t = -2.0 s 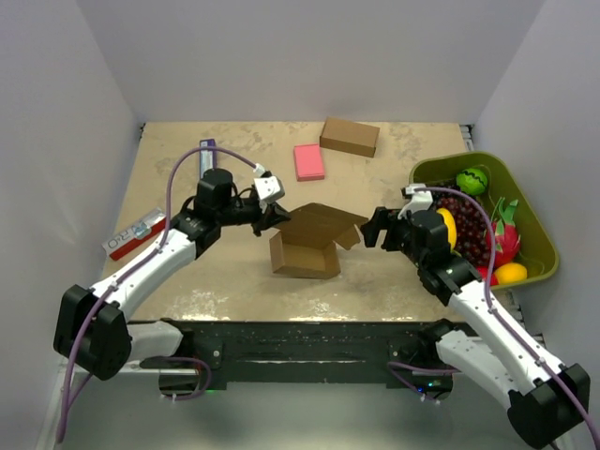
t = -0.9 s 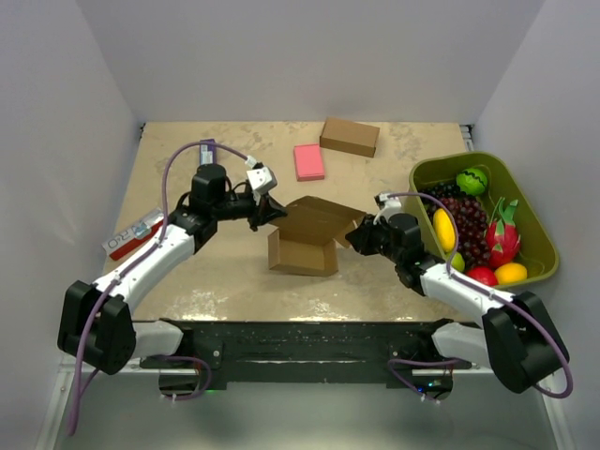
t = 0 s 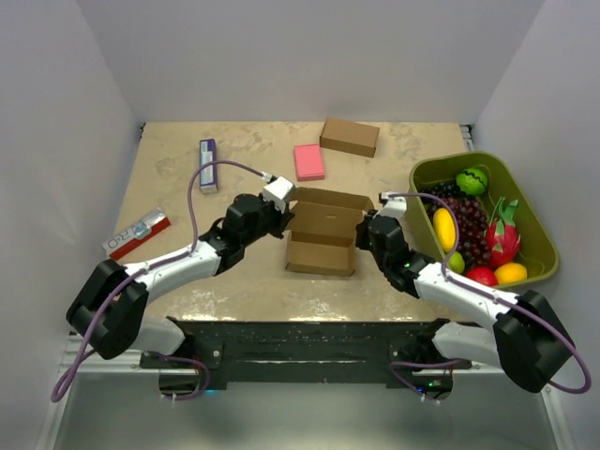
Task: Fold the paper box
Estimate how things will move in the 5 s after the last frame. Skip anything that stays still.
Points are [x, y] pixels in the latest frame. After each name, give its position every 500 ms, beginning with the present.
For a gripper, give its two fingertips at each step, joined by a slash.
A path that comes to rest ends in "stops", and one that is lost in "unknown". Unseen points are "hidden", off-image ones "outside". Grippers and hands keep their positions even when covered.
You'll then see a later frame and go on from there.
brown cardboard box with flaps: [325, 231] [327, 238] [330, 245] [333, 250] [323, 235] [313, 222] [312, 206] [305, 206] [303, 211] [300, 215] [298, 217]
robot's left gripper: [293, 212]/[294, 213] [295, 222]/[297, 223] [300, 229]/[302, 230] [300, 243]/[301, 243] [291, 225]/[291, 225] [279, 208]/[304, 220] [261, 198]/[286, 211] [252, 181]/[275, 194] [248, 178]/[270, 191] [254, 182]/[273, 194] [261, 185]/[269, 190]
robot's right gripper: [357, 226]/[358, 226] [359, 230]/[360, 231] [362, 239]/[364, 240] [363, 243]/[364, 243] [353, 232]/[353, 233] [343, 222]/[344, 222] [341, 220]/[341, 220] [331, 217]/[331, 217] [338, 218]/[338, 217] [335, 221]/[335, 221] [334, 222]/[334, 222]

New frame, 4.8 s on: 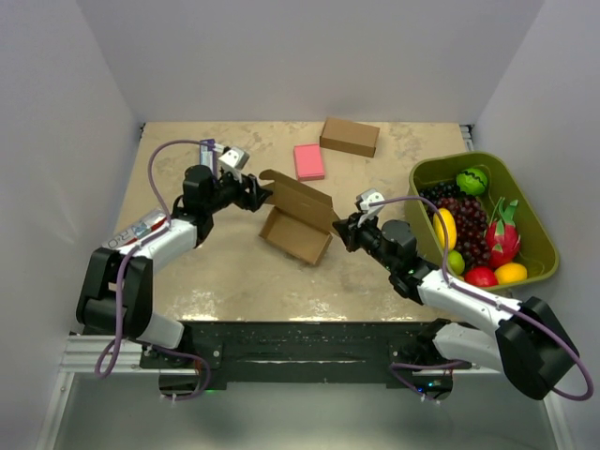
brown cardboard box with flaps: [298, 217] [298, 217] [311, 223] [314, 226] [317, 233] [321, 245] [324, 259] [329, 266] stops
robot's left gripper: [256, 181]/[271, 191] [264, 192]/[267, 194] [278, 205]/[278, 205] [282, 215]/[282, 215] [287, 223]/[287, 223] [291, 236]/[291, 236] [293, 249]/[293, 249] [297, 259]/[297, 259] [303, 262]/[303, 262] stops
robot's right gripper: [334, 222]/[334, 222] [334, 223]/[334, 222] [345, 219]/[346, 219] [346, 222]/[347, 222] [348, 225]/[348, 225] [353, 240]/[354, 240] [349, 248]/[356, 249] [353, 255]/[363, 257] [357, 268]/[364, 269] [358, 268]/[361, 268] [346, 272]/[365, 274]

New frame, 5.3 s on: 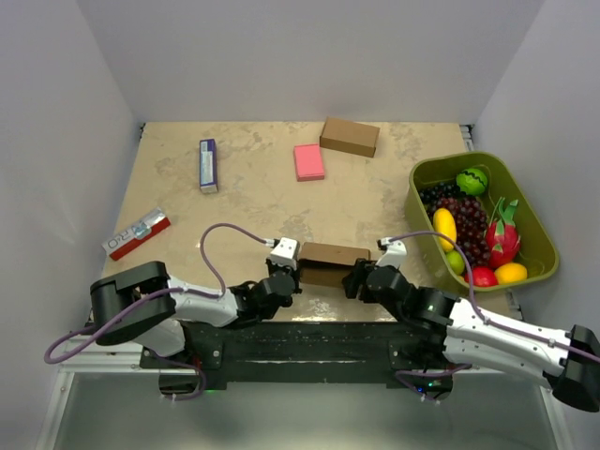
brown cardboard box with flaps: [332, 265] [330, 263] [330, 267] [332, 254] [329, 252] [329, 253] [333, 263] [336, 272] [337, 278] [338, 284] [337, 284]
robot's left gripper: [299, 262]/[299, 262] [293, 256]/[293, 256] [295, 256]/[295, 256] [284, 257]/[305, 270] [279, 263]/[301, 281] [302, 218]/[319, 227] [309, 248]/[322, 257] [295, 237]/[315, 249] [277, 276]/[296, 282] [295, 258]/[309, 260] [290, 222]/[308, 229]
robot's right gripper: [343, 280]/[364, 281] [340, 290]/[360, 287] [313, 249]/[329, 246] [321, 276]/[334, 276] [319, 274]/[333, 274] [325, 277]/[339, 276] [326, 271]/[342, 268] [333, 238]/[356, 238] [334, 233]/[362, 230] [335, 253]/[357, 253] [345, 262]/[362, 264]

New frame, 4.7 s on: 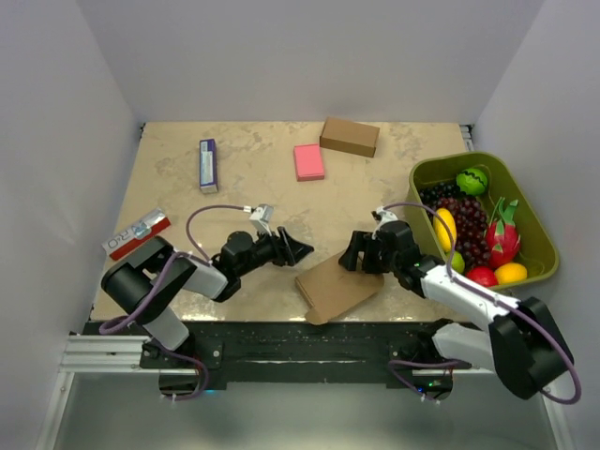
brown cardboard box with flaps: [338, 286] [336, 282] [326, 278] [310, 269] [295, 255] [292, 253] [291, 254] [288, 256] [287, 259] stops
robot's left gripper: [300, 244]/[312, 247] [281, 222]/[301, 230] [262, 193]/[288, 205] [256, 188]/[280, 198] [255, 188]/[279, 198] [258, 193]/[282, 203] [259, 196]/[282, 205] [259, 197]/[282, 207] [251, 197]/[274, 205] [251, 216]/[272, 219] [263, 228]/[280, 229]
robot's right gripper: [340, 260]/[361, 261] [345, 260]/[359, 262] [342, 253]/[352, 256] [336, 247]/[336, 247] [336, 248]/[341, 250] [329, 257]/[343, 265] [319, 261]/[333, 271] [318, 261]/[322, 265] [320, 261]/[320, 262] [322, 262]/[322, 262] [326, 264]/[326, 264]

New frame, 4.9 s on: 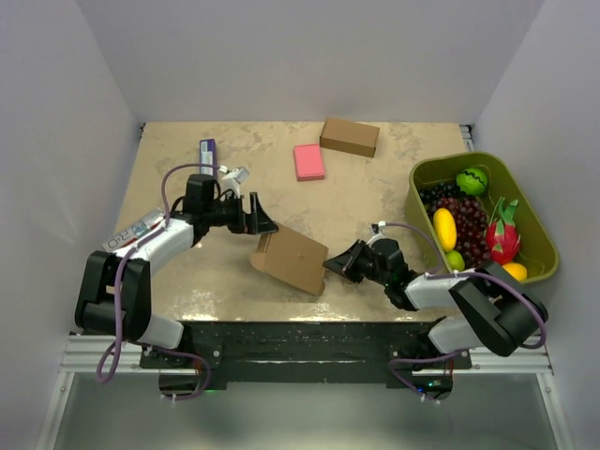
brown cardboard box with flaps: [291, 259] [295, 261] [298, 265] [299, 265] [298, 263] [298, 262] [300, 259] [306, 251] [310, 246] stops
robot's left gripper: [260, 226]/[277, 227] [267, 249]/[280, 251] [274, 249]/[281, 249] [273, 251]/[280, 249] [272, 252]/[278, 248] [272, 250]/[277, 247] [271, 249]/[277, 245] [252, 231]/[264, 227] [219, 209]/[239, 210] [212, 208]/[235, 210] [214, 210]/[236, 212]
robot's right gripper: [325, 263]/[325, 264] [329, 262]/[330, 263] [328, 243]/[343, 244] [289, 273]/[315, 252] [278, 295]/[301, 270] [284, 287]/[304, 266] [293, 269]/[306, 256] [301, 265]/[314, 252] [310, 251]/[322, 236] [309, 258]/[317, 243] [307, 257]/[321, 231]

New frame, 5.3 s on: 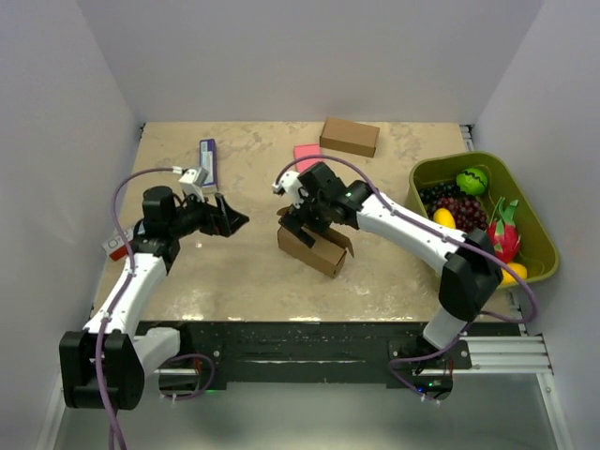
brown cardboard box with flaps: [313, 244] [310, 245] [308, 245] [307, 246] [306, 247] [304, 248] stops
robot's left gripper: [225, 212]/[247, 217] [251, 196]/[272, 209] [262, 193]/[280, 212] [260, 193]/[278, 212] [254, 193]/[274, 209] [254, 192]/[273, 210] [245, 206]/[264, 225] [246, 215]/[263, 233] [252, 218]/[264, 231] [262, 227]/[265, 230] [266, 227]/[266, 227]
robot's right gripper: [302, 238]/[320, 211] [320, 238]/[348, 220] [330, 258]/[359, 243] [304, 262]/[330, 240] [301, 262]/[321, 240] [302, 259]/[311, 244] stops

